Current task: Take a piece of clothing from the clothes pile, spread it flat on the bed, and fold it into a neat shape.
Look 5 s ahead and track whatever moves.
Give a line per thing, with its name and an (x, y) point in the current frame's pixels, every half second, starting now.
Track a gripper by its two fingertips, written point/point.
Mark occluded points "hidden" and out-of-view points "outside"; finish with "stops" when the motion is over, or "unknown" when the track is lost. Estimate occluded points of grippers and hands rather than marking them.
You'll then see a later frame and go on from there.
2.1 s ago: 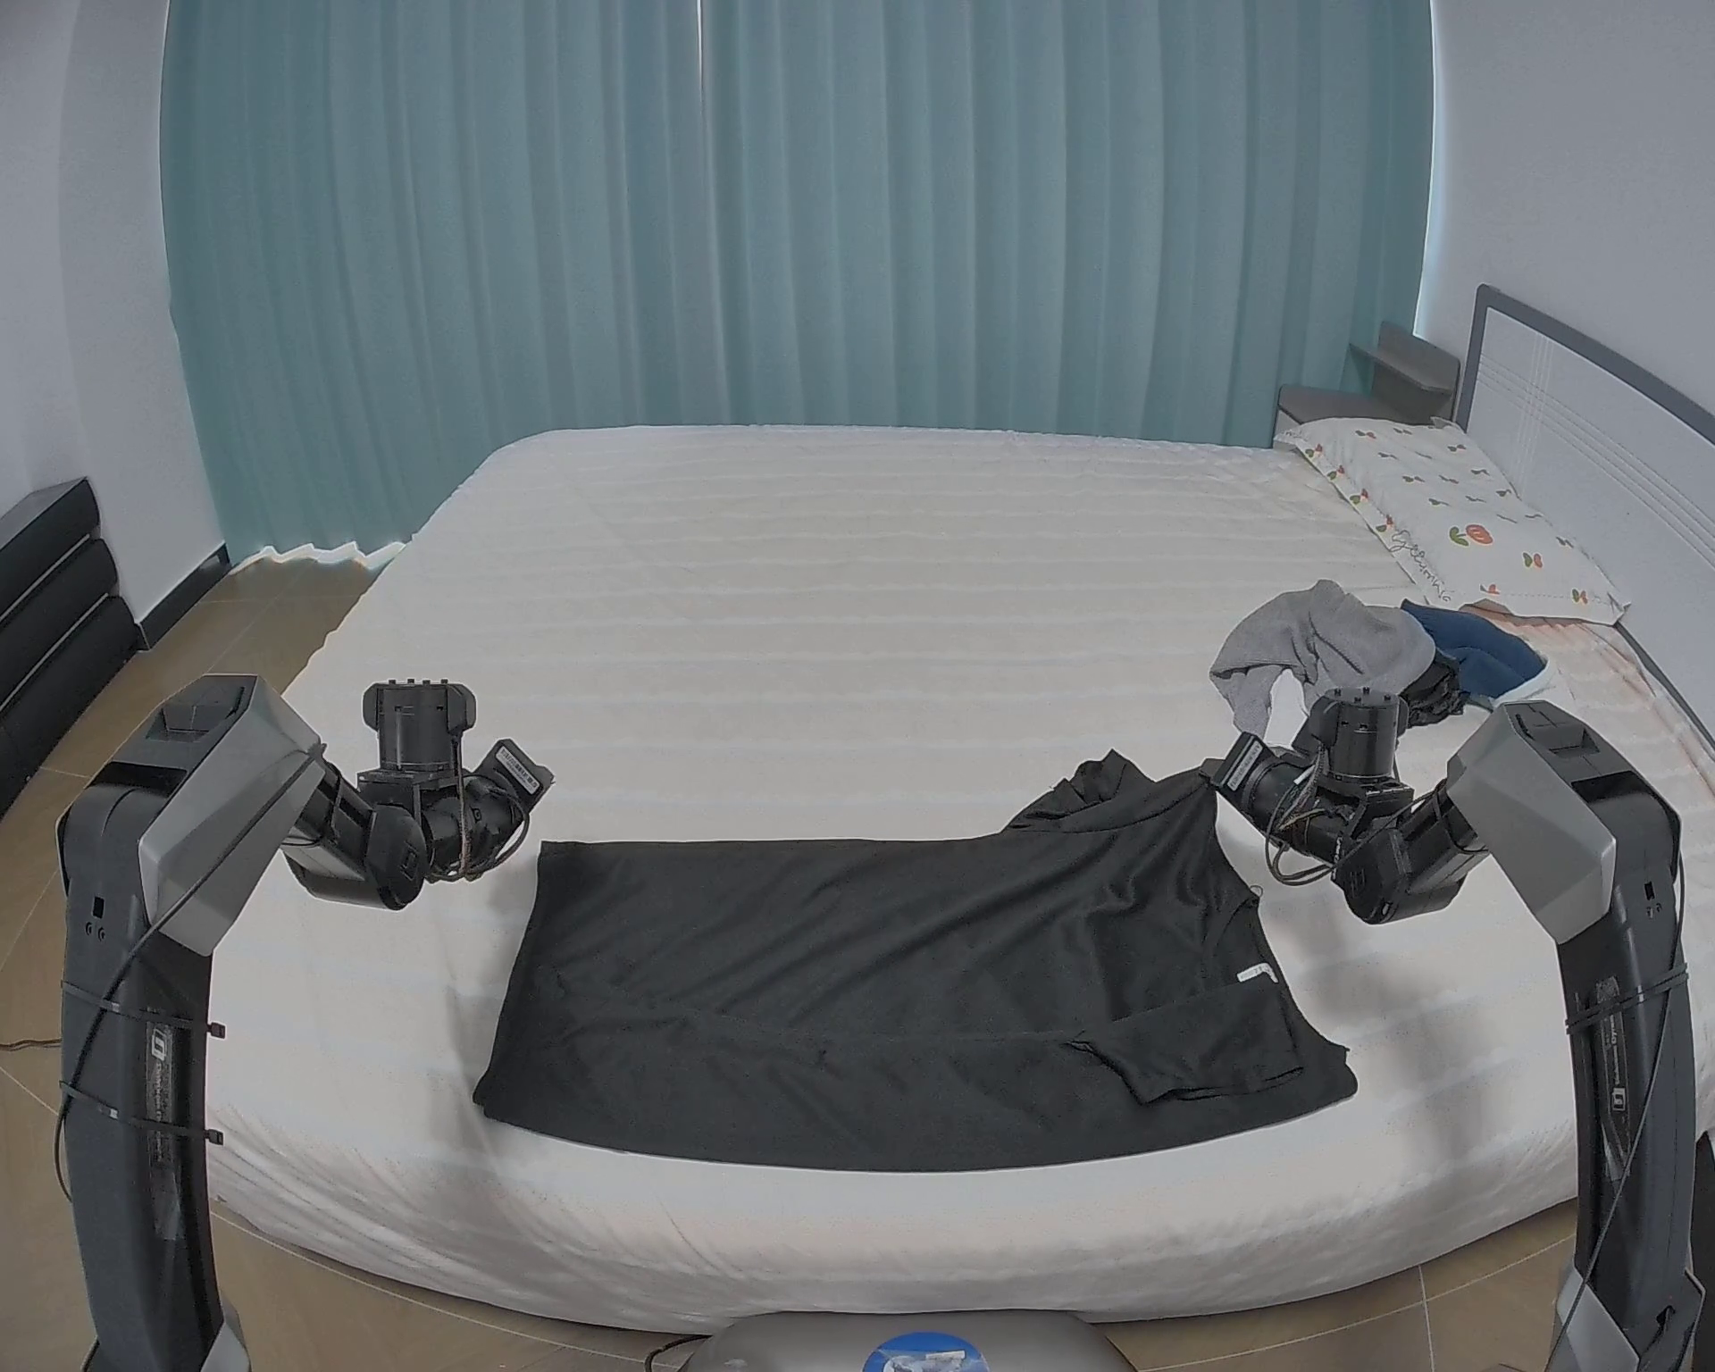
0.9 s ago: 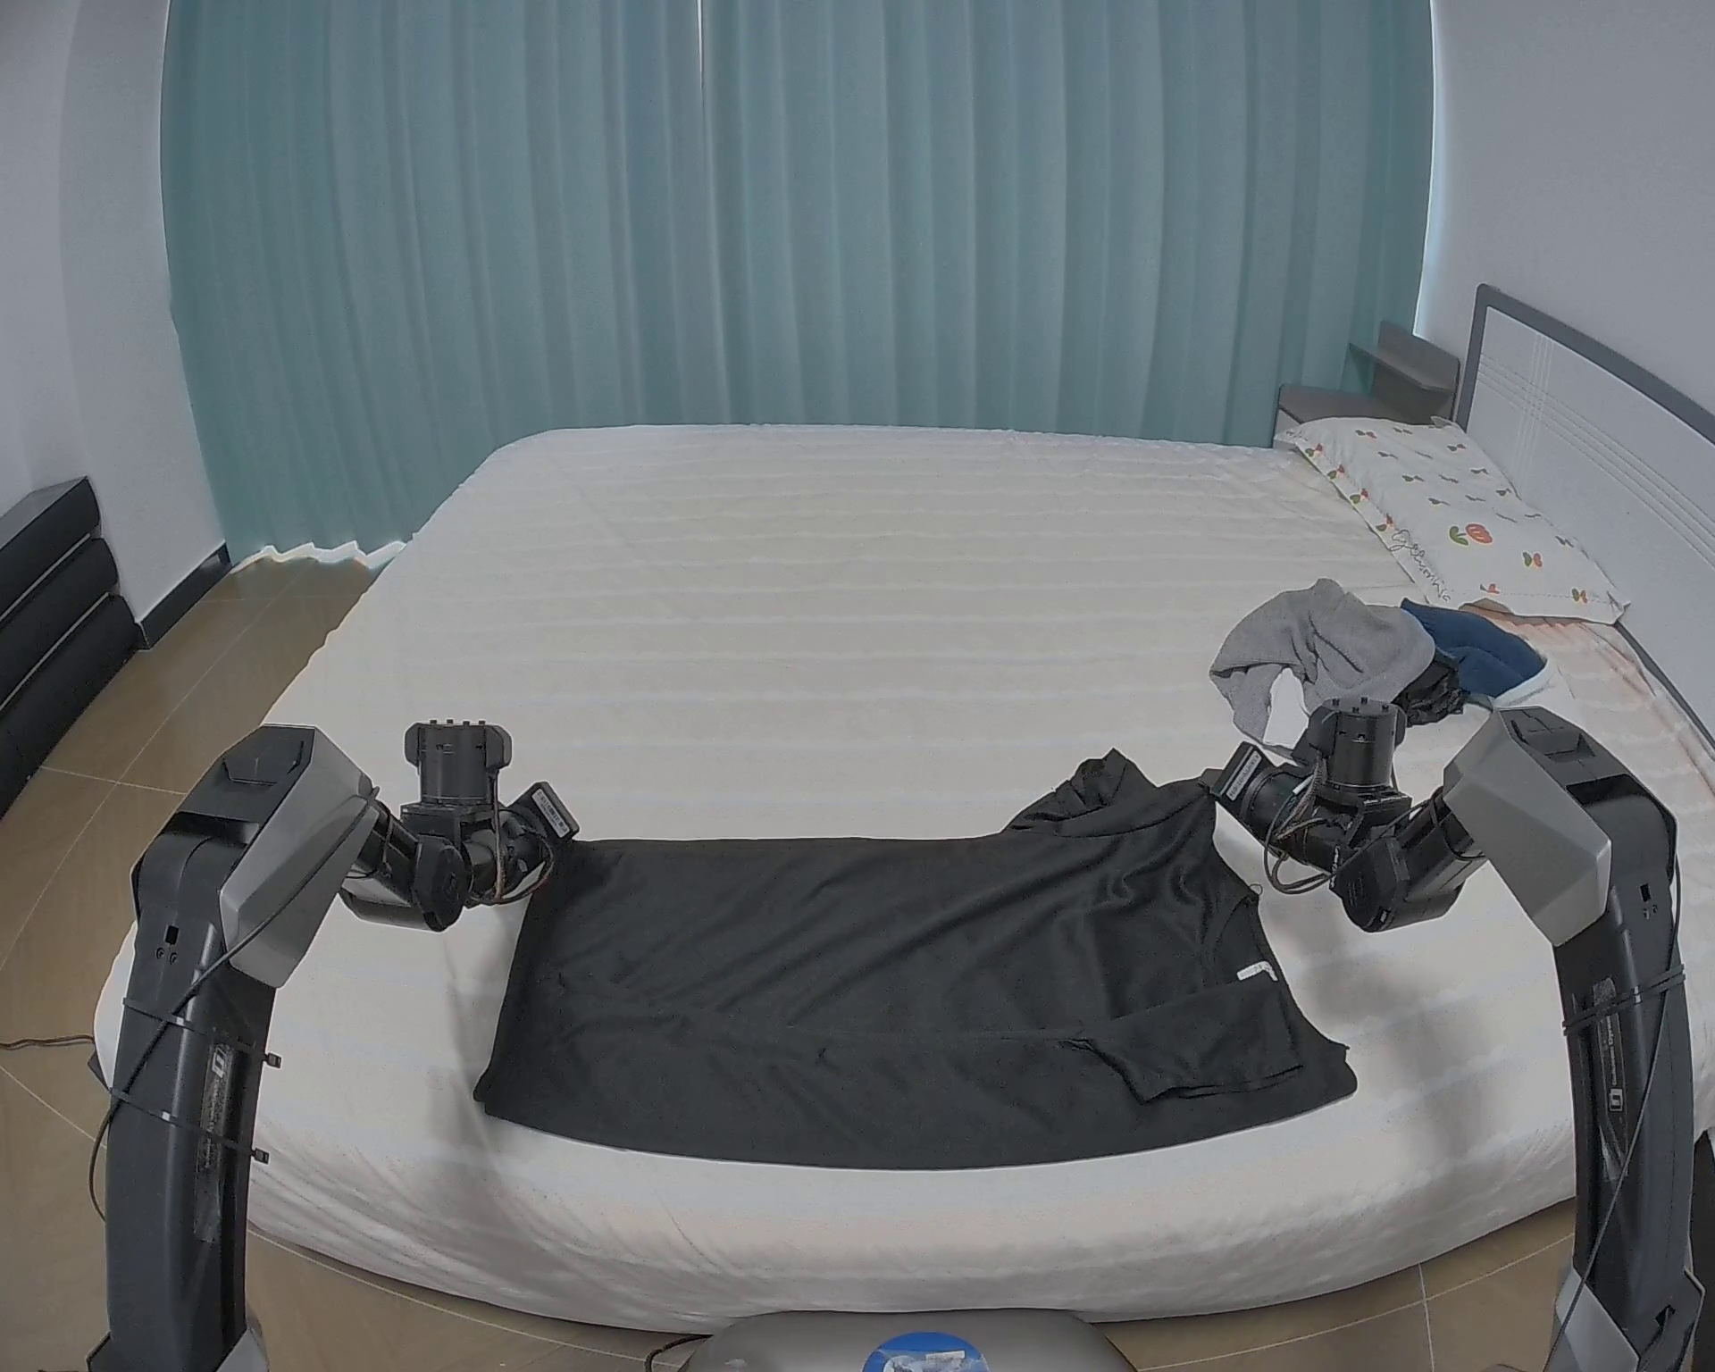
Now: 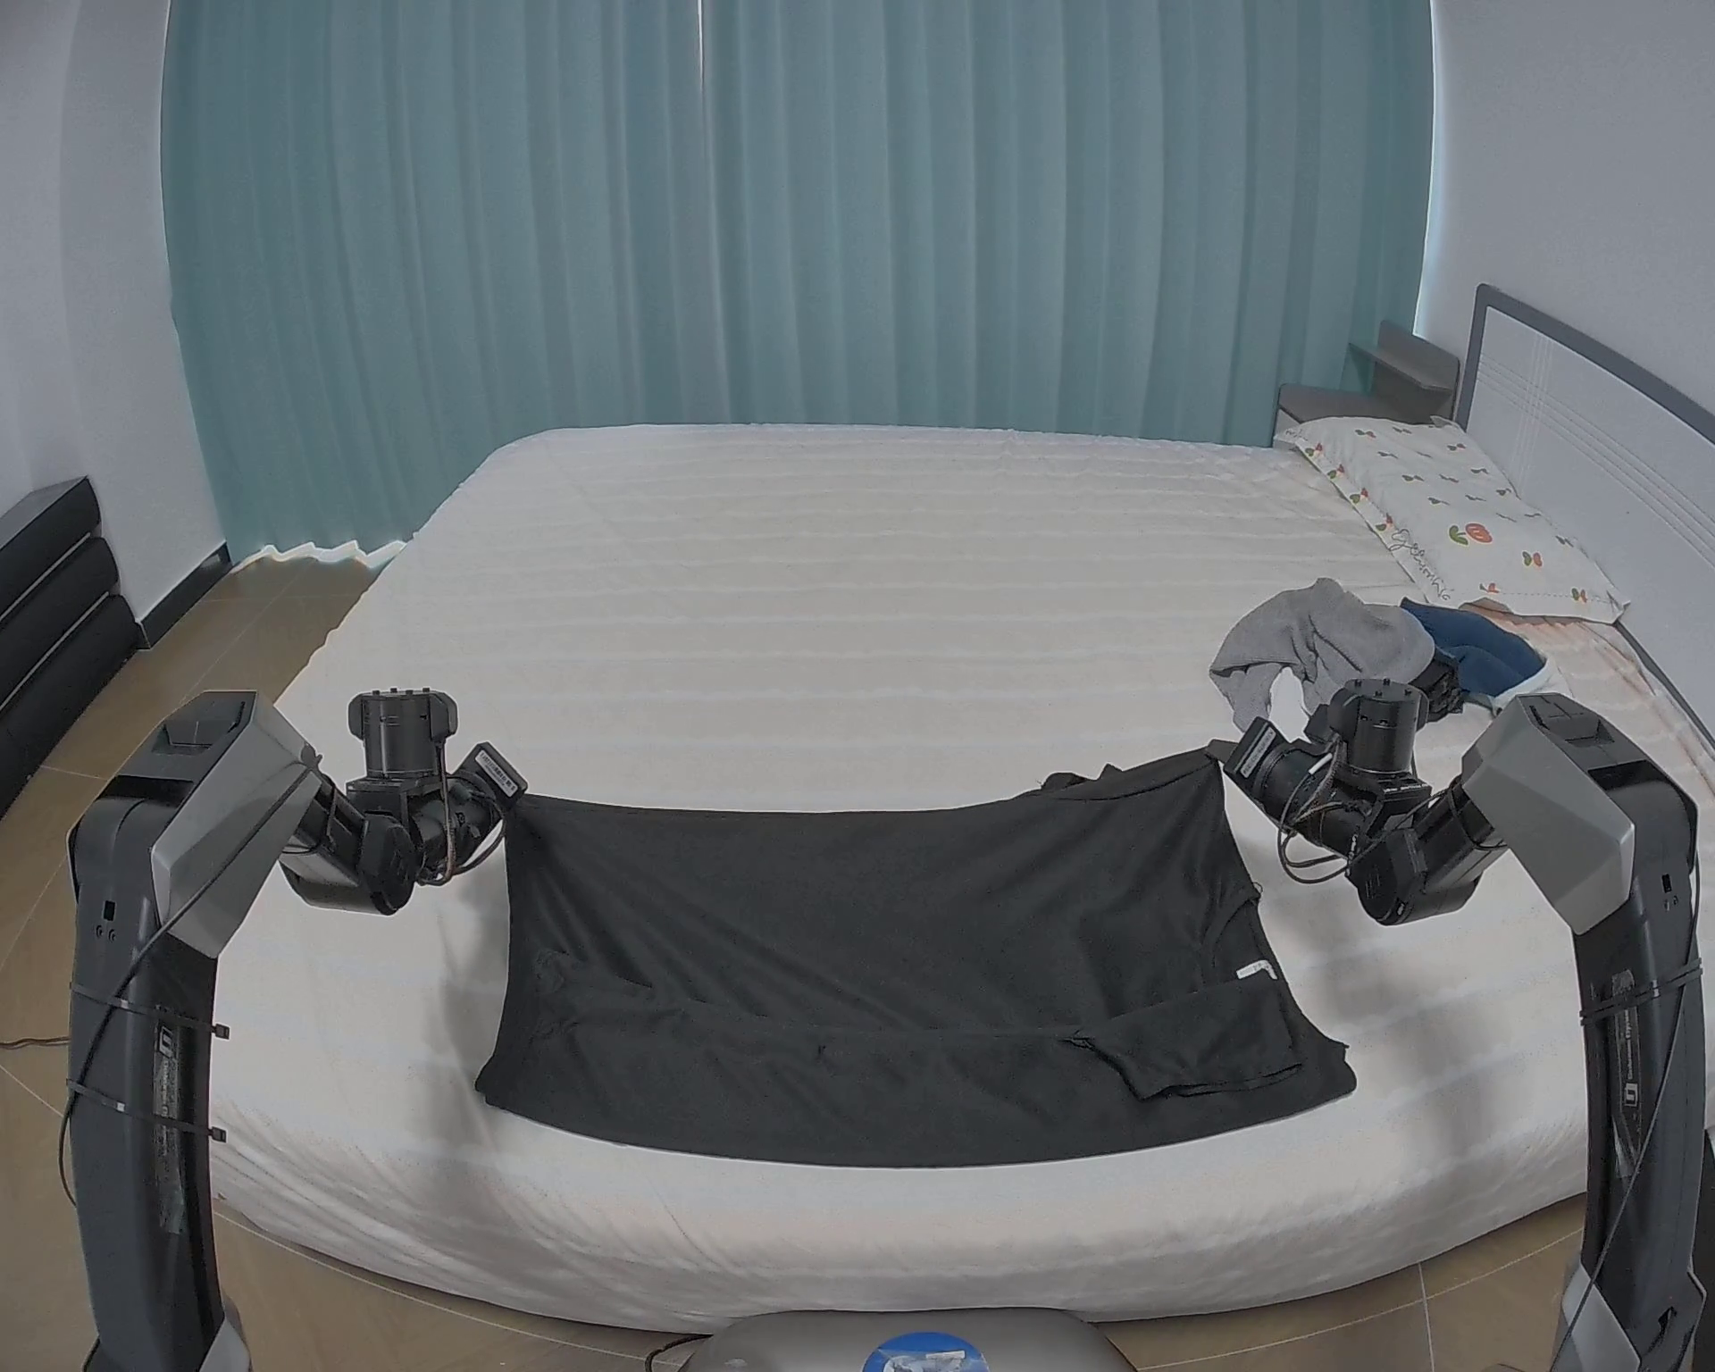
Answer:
black T-shirt: (906, 967) (895, 957) (895, 954) (895, 971) (895, 989) (887, 951) (893, 968) (900, 983) (910, 992) stops
robot's left gripper: (495, 795)/(498, 791) (475, 784)/(478, 780) (475, 790)/(478, 786) (478, 823)/(481, 820) (469, 843)/(473, 839) (469, 778)/(472, 773) (474, 789)/(477, 785) (471, 894)/(475, 891) (478, 941)/(482, 939) (457, 978)/(514, 949) (436, 969)/(513, 909)
robot's right gripper: (1220, 729)/(1223, 732) (1218, 723)/(1221, 726) (1232, 749)/(1235, 752) (1247, 790)/(1250, 793) (1264, 831)/(1267, 833) (1264, 747)/(1267, 750) (1261, 757)/(1264, 760) (1266, 849)/(1269, 852) (1264, 922)/(1268, 923) (1249, 938)/(1278, 951) (1243, 843)/(1298, 882)

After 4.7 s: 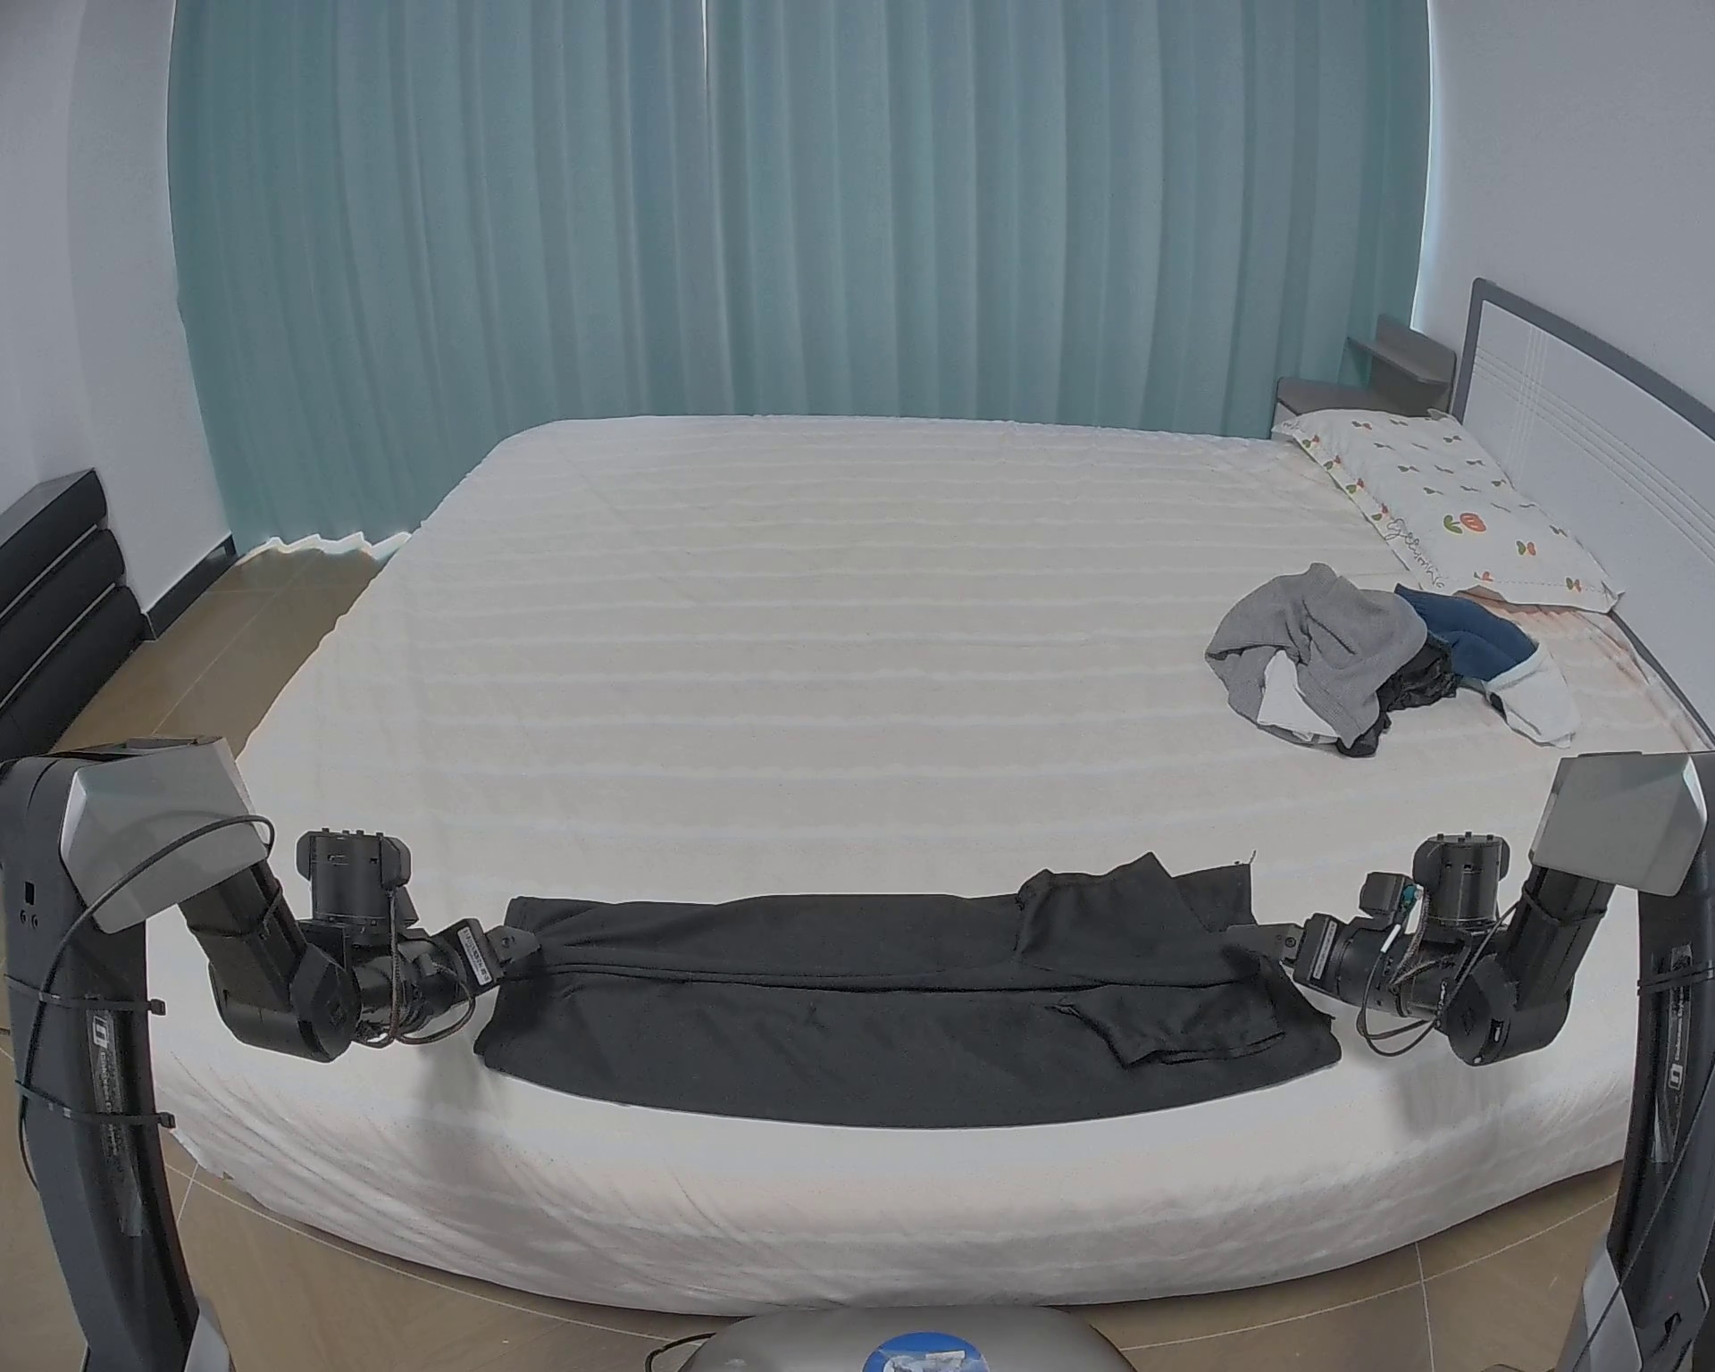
robot's left gripper: (445, 990)/(530, 946) (440, 945)/(507, 870) (452, 957)/(515, 879) (450, 965)/(514, 888) (451, 969)/(515, 893) (448, 995)/(514, 919) (465, 991)/(535, 916) (490, 956)/(514, 933) (493, 920)/(497, 916) (490, 930)/(494, 926) (457, 989)/(531, 924)
robot's right gripper: (1237, 913)/(1296, 942) (1205, 840)/(1264, 881) (1149, 863)/(1214, 902) (1150, 894)/(1209, 925) (1206, 904)/(1209, 906) (1228, 935)/(1240, 939) (1223, 892)/(1285, 947) (1224, 907)/(1290, 988) (1182, 923)/(1253, 1010) stops

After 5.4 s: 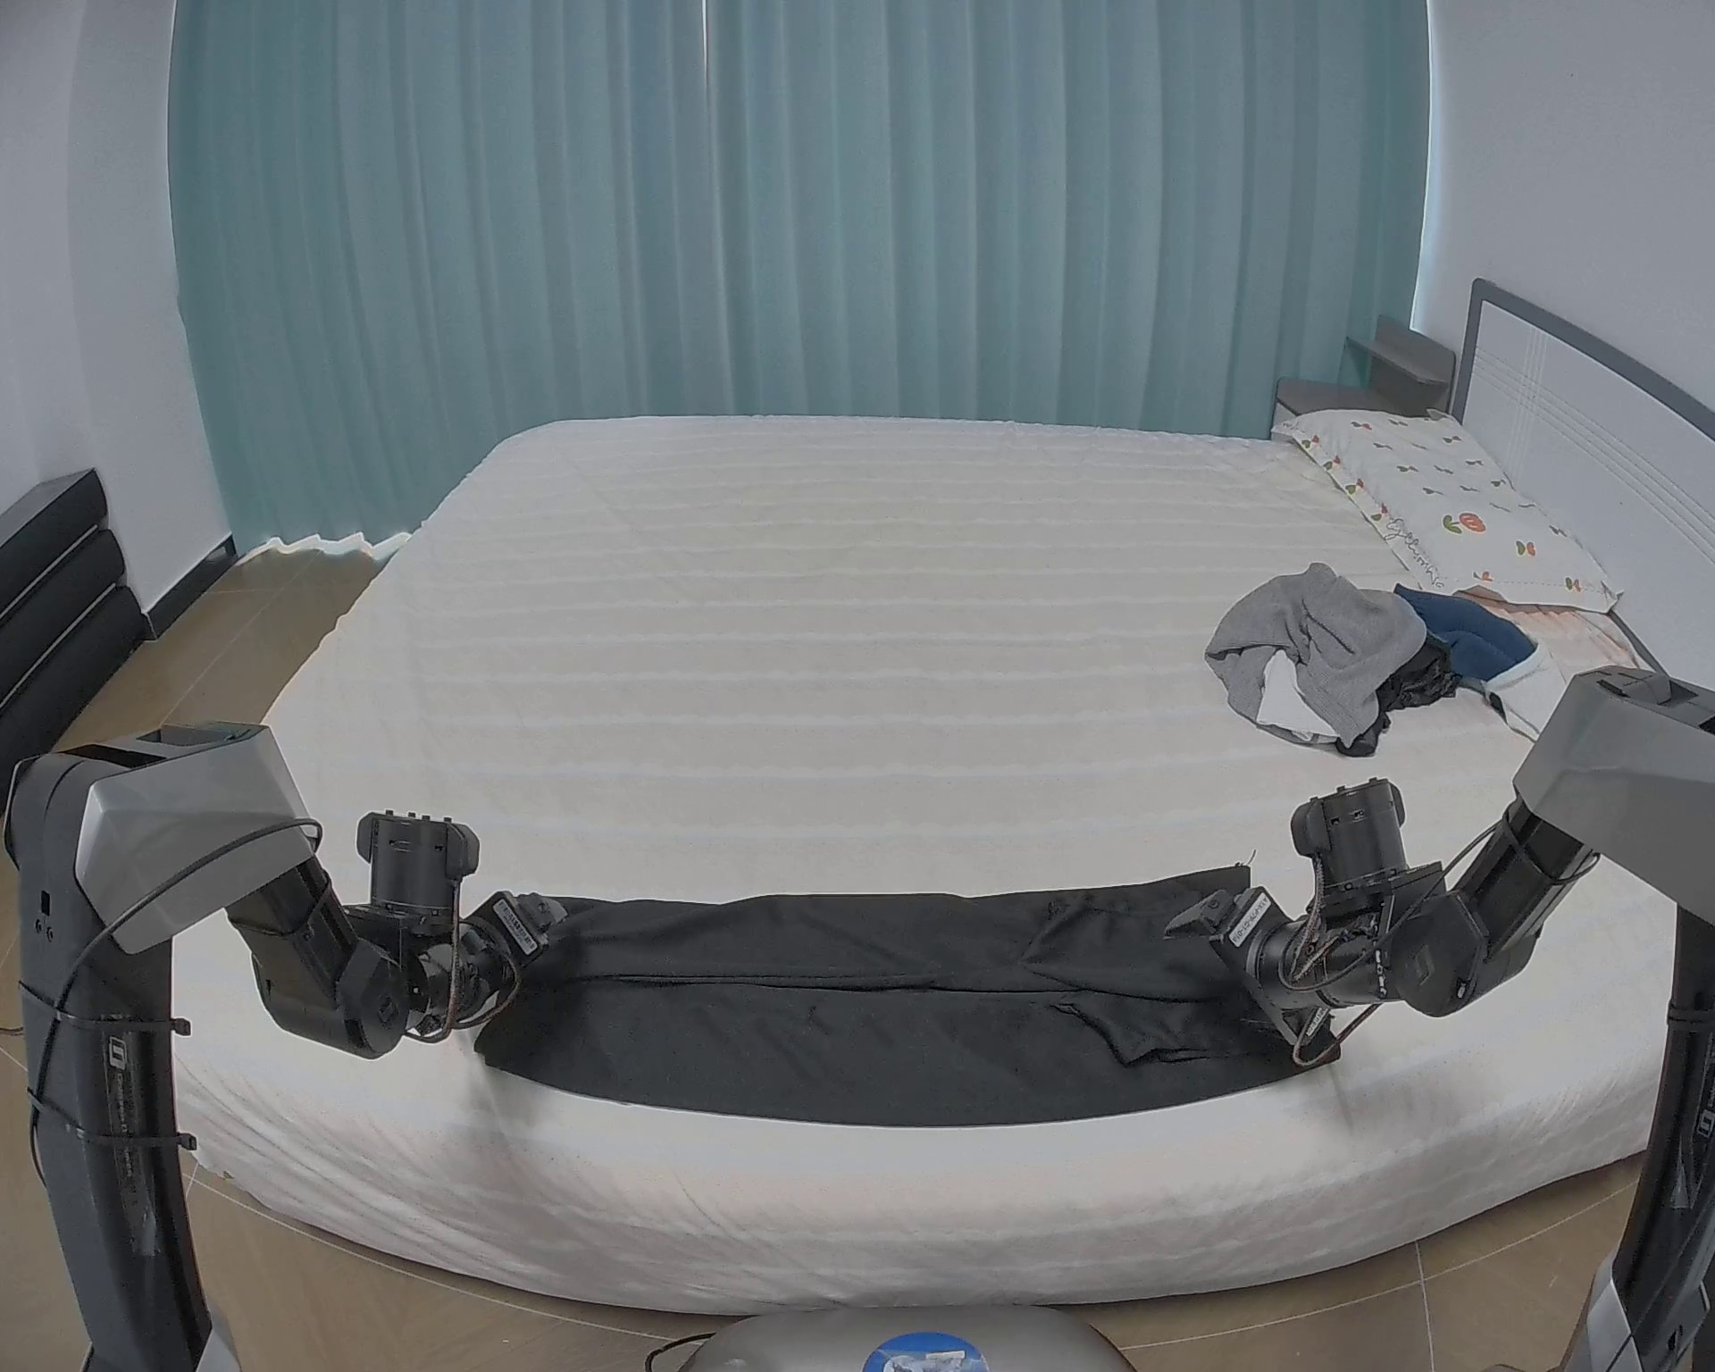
robot's left gripper: (482, 981)/(560, 917) (513, 943)/(518, 939) (515, 935)/(519, 931) (516, 940)/(520, 936) (514, 926)/(518, 922) (516, 815)/(521, 811) (507, 907)/(512, 904) (507, 974)/(512, 971) (459, 995)/(551, 957) (460, 961)/(550, 914) (489, 970)/(579, 937)
robot's right gripper: (1177, 918)/(1246, 1003) (1182, 917)/(1250, 1003) (1171, 898)/(1238, 986) (1189, 945)/(1202, 962) (1216, 911)/(1219, 916) (1224, 729)/(1226, 734) (1234, 852)/(1237, 857) (1232, 924)/(1236, 928) (1202, 885)/(1267, 960) (1249, 867)/(1292, 959) (1259, 904)/(1295, 997)

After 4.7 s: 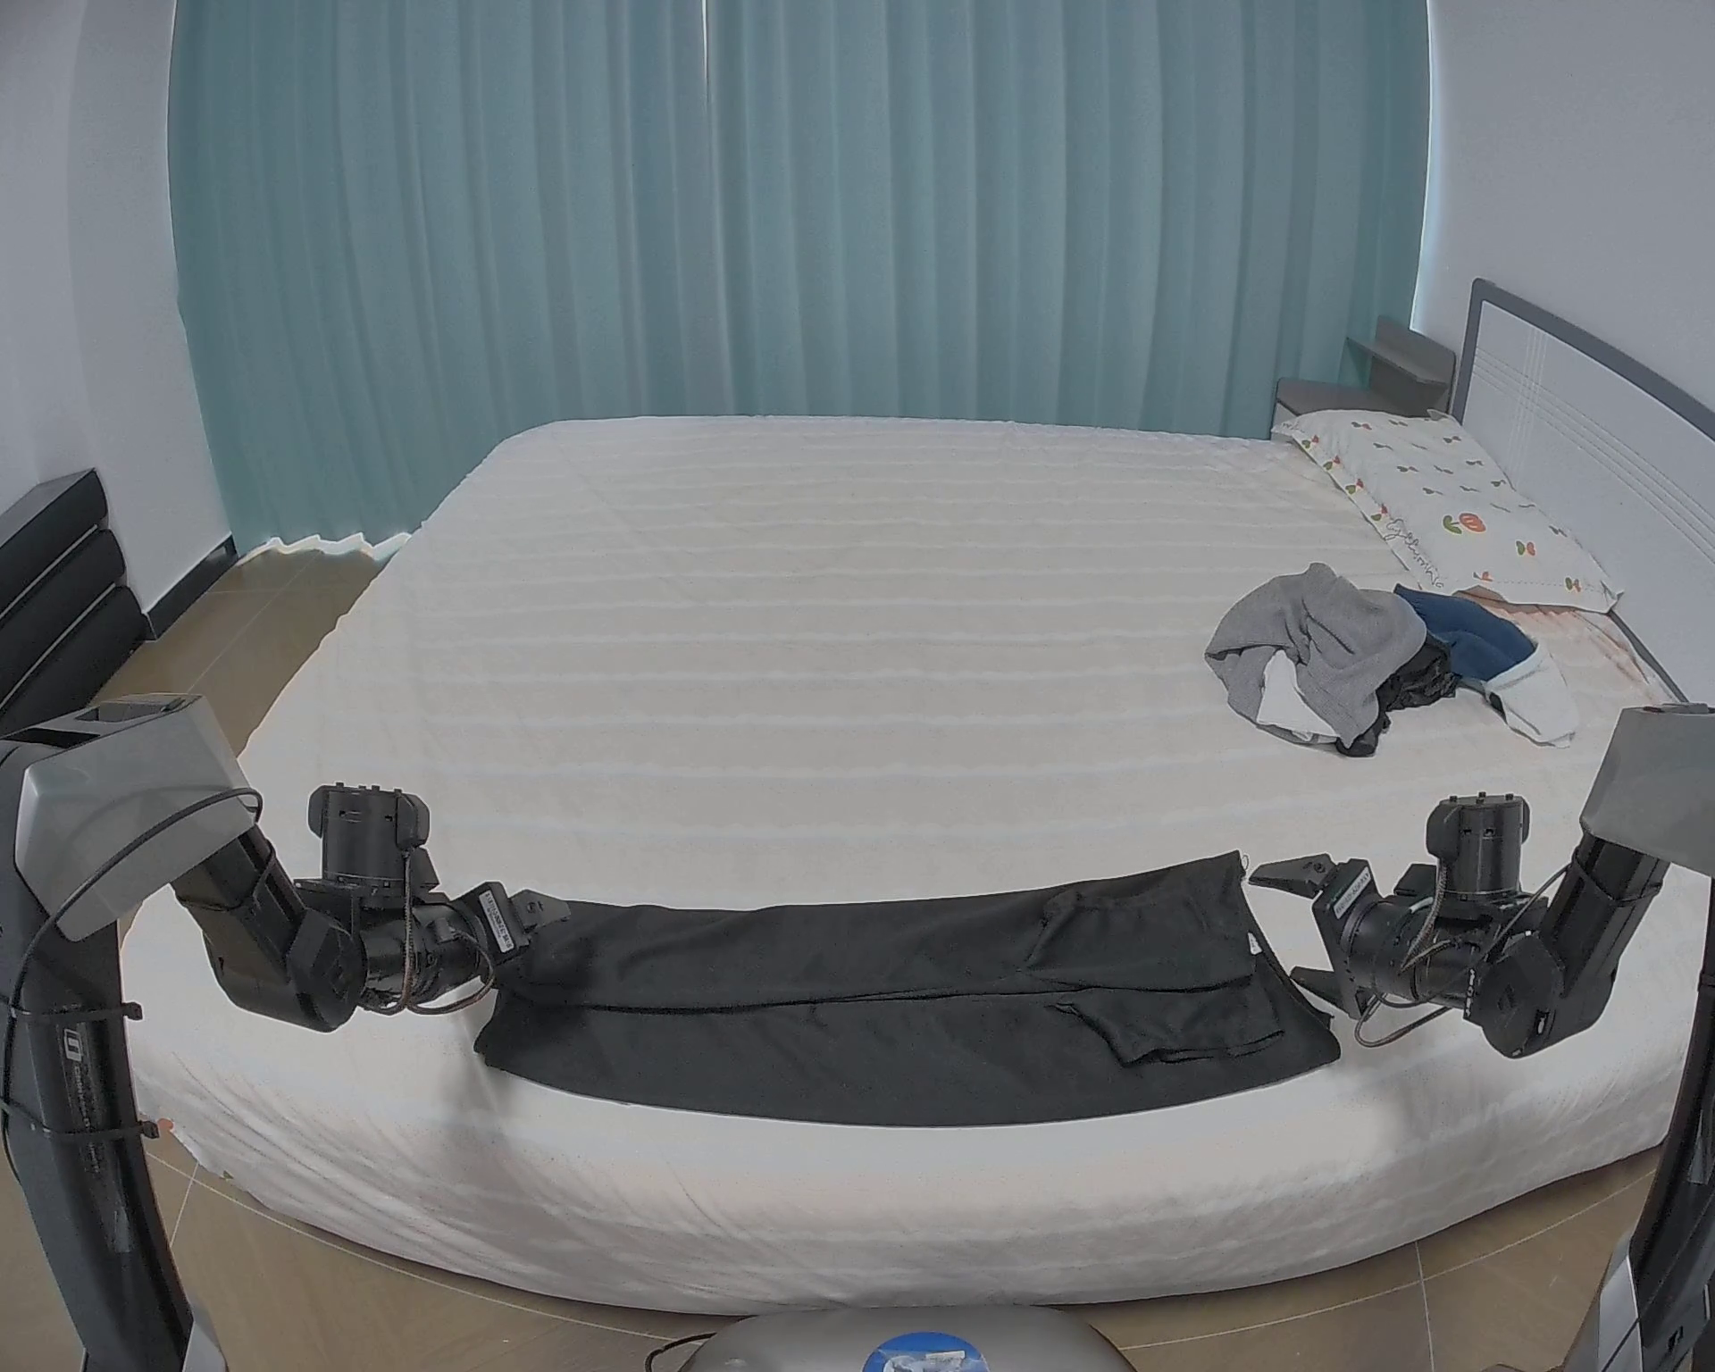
black T-shirt: (916, 1002) (916, 1002) (916, 1002) (916, 1000) (916, 1000) (916, 1000) (916, 1000) (918, 999) (923, 998) (917, 998) (868, 1002)
robot's left gripper: (480, 955)/(567, 909) (494, 977)/(584, 946) (542, 976)/(551, 973) (523, 954)/(531, 952) (512, 962)/(542, 951) (509, 970)/(581, 946) (534, 951)/(540, 949) (533, 942)/(539, 940) (540, 918)/(546, 915) (572, 923)/(579, 920) (612, 909)/(620, 907)

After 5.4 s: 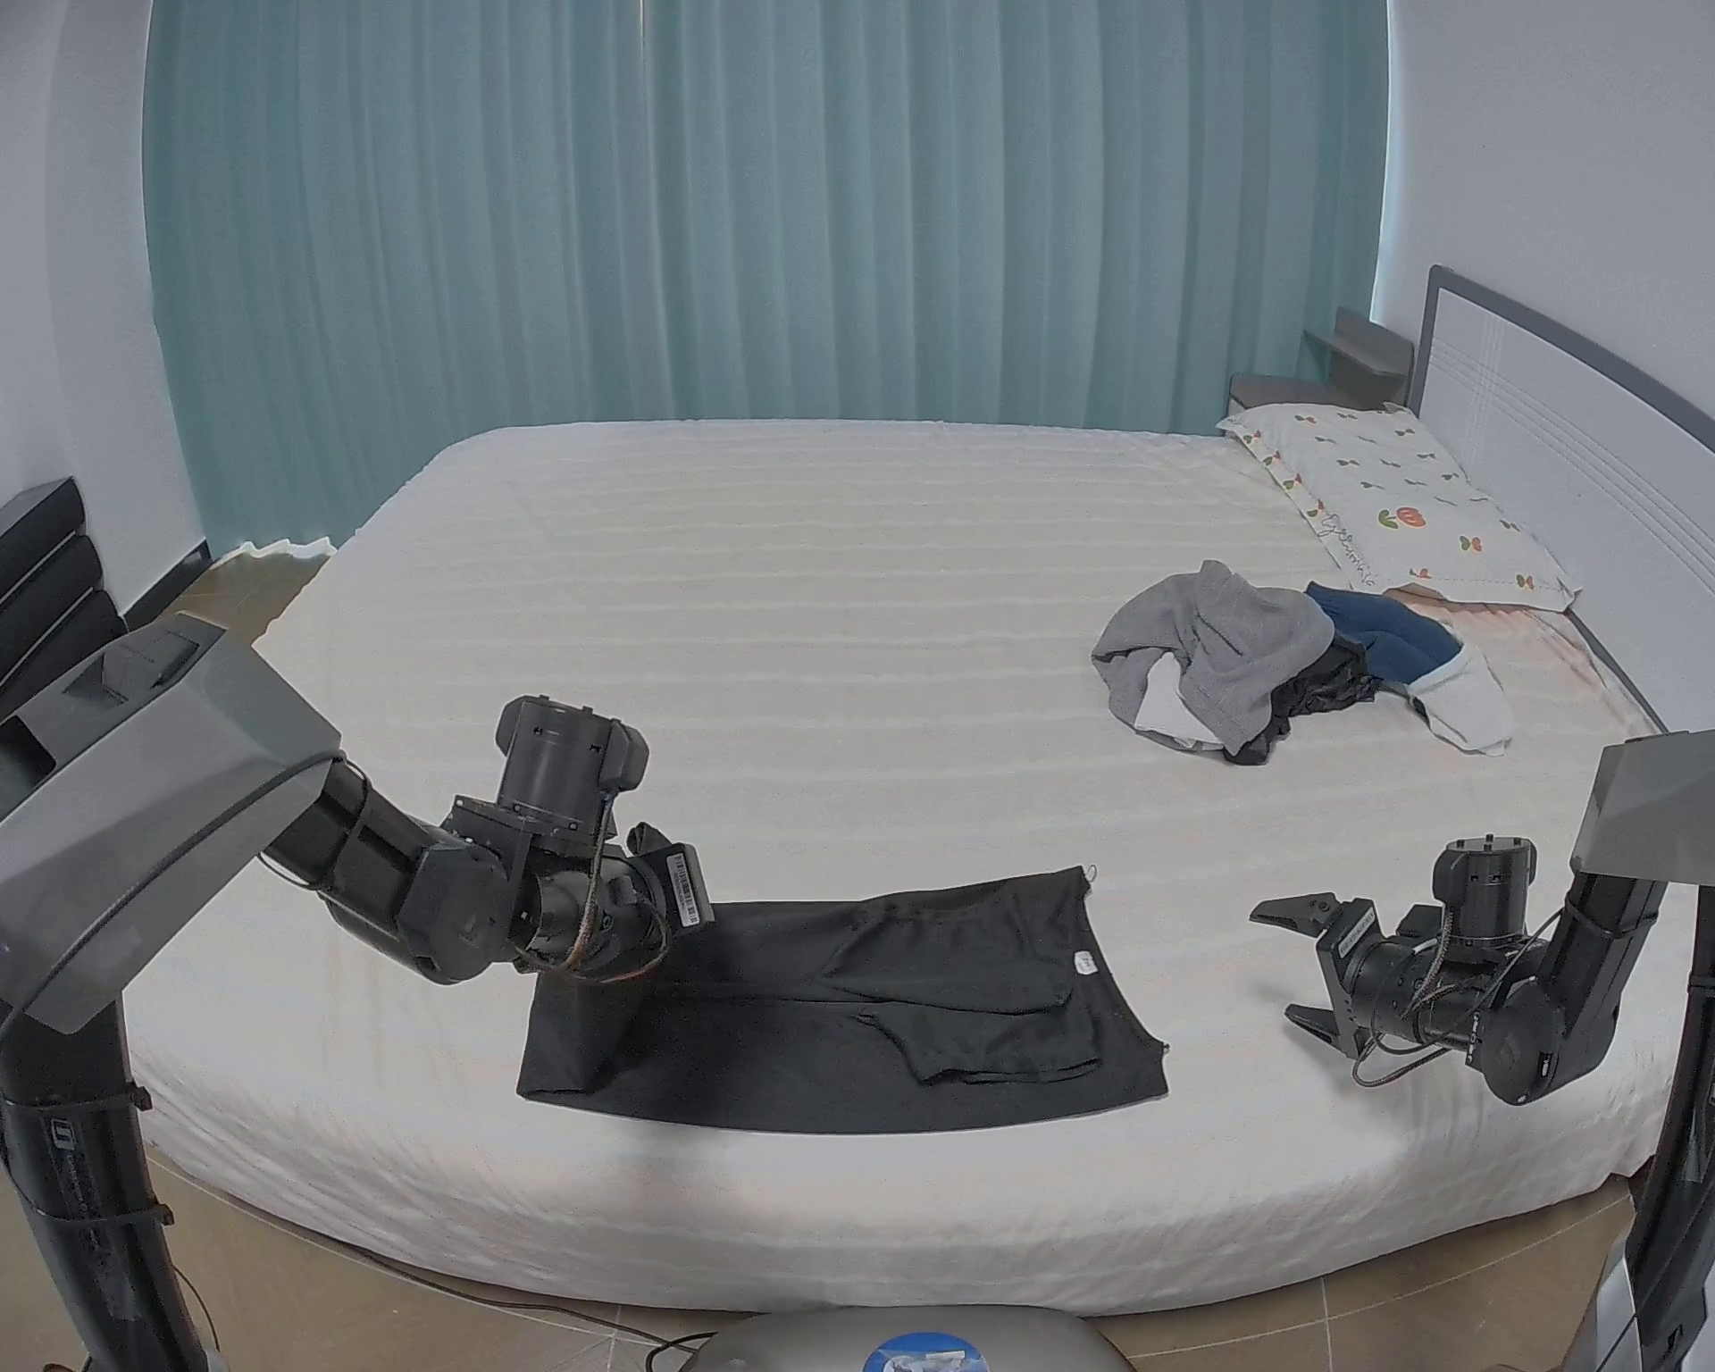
black T-shirt: (828, 1005) (748, 1008) (699, 1013) (707, 1024) (710, 1026) (710, 1026) (729, 1024) (836, 1026) (908, 1031) (946, 1037) (946, 1037)
robot's left gripper: (675, 906)/(683, 903) (758, 898)/(766, 896) (831, 907)/(839, 904) (780, 955)/(903, 908) (676, 981)/(792, 913) (596, 1002)/(680, 906) (547, 997)/(614, 894) (536, 1006)/(600, 905) stops
robot's right gripper: (1264, 902)/(1295, 997) (1264, 903)/(1295, 997) (1262, 904)/(1294, 998) (1261, 904)/(1294, 999) (1261, 905)/(1294, 999) (1261, 905)/(1294, 999) (1249, 909)/(1287, 999) (1137, 926)/(1199, 1000) (1057, 930)/(1148, 973) (1008, 915)/(1113, 932) (1083, 966)/(1089, 966)

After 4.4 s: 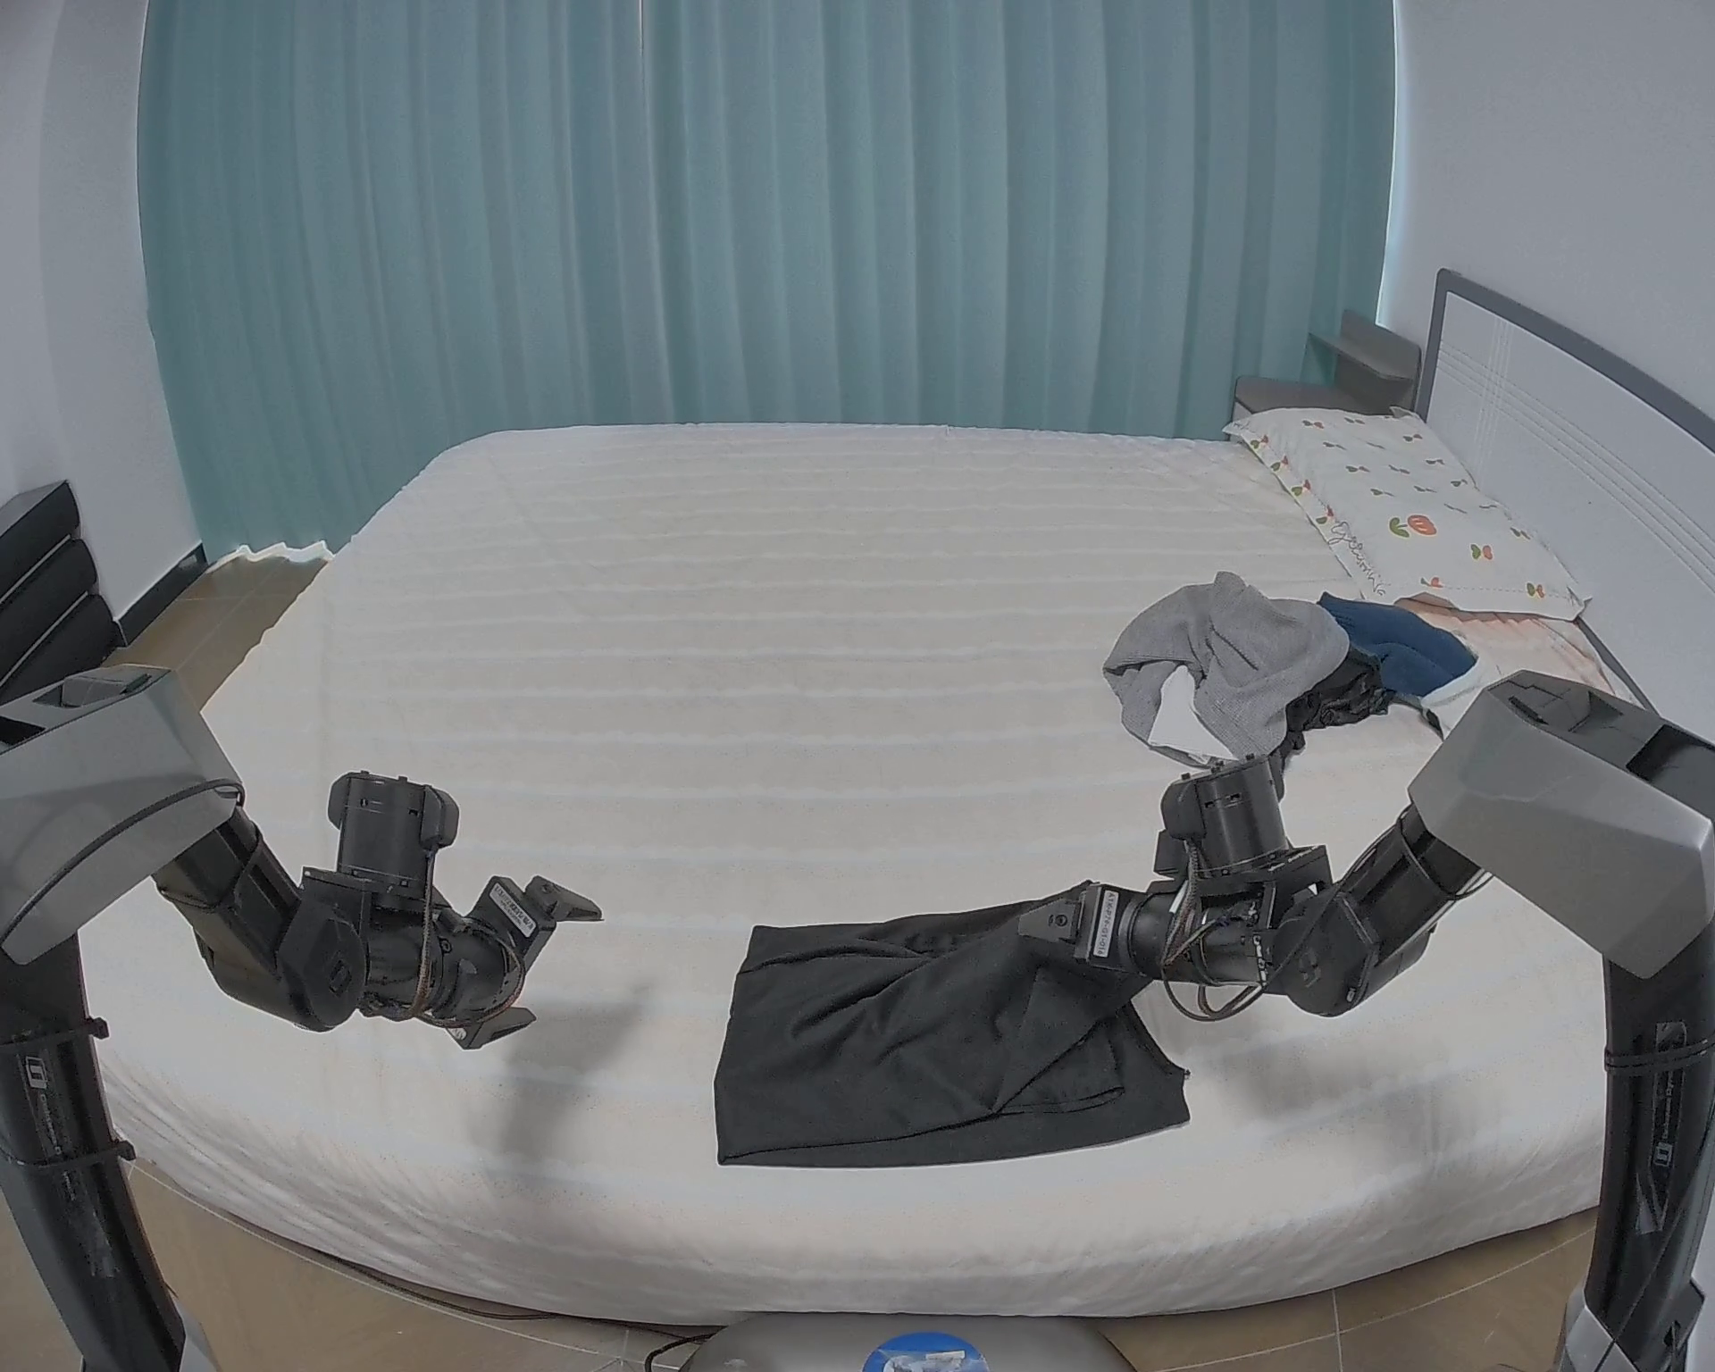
robot's right gripper: (1023, 910)/(1127, 931) (1060, 958)/(1085, 959) (1135, 983)/(1141, 983) (1167, 1039)/(1173, 1039) (1123, 1012)/(1217, 1028) (1112, 910)/(1190, 962) (1148, 911)/(1152, 914) (1166, 867)/(1170, 870) (1143, 862)/(1210, 924) (1152, 993)/(1231, 1044) (1182, 1052)/(1187, 1055)

